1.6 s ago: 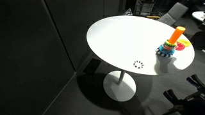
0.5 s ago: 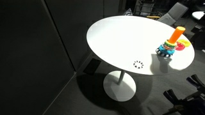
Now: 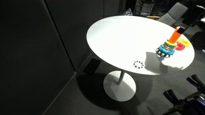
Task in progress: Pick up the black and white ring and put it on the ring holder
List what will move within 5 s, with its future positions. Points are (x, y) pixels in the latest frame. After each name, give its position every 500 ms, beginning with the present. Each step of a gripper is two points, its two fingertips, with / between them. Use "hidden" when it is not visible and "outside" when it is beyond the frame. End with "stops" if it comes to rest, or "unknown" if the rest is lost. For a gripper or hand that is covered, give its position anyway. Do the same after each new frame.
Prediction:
gripper: (191, 27)/(179, 33) (179, 38)/(169, 45) (174, 46)/(165, 53) (174, 47)/(164, 54) (165, 53)/(156, 60) (154, 55)/(146, 62) (147, 56)/(140, 64) (145, 57)/(138, 65) (144, 59)/(137, 67) (144, 60)/(137, 68) (141, 61)/(137, 66)

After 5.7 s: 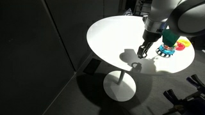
black and white ring: (142, 55) (152, 46) (162, 37) (173, 30) (181, 26) (184, 26) (182, 28) (177, 34) (172, 41) (171, 42) (171, 42)
gripper: (145, 52)/(140, 57) (155, 43)/(149, 48) (166, 35)/(159, 40) (177, 28)/(170, 32) (187, 25)/(179, 28) (190, 25)/(181, 28) (187, 27)/(179, 30) (187, 29)/(178, 32) (189, 29)/(177, 33) (193, 30)/(182, 33) (204, 25)/(194, 29)

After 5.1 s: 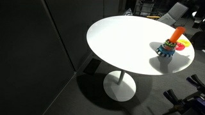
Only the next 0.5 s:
gripper: outside/(196, 28) outside

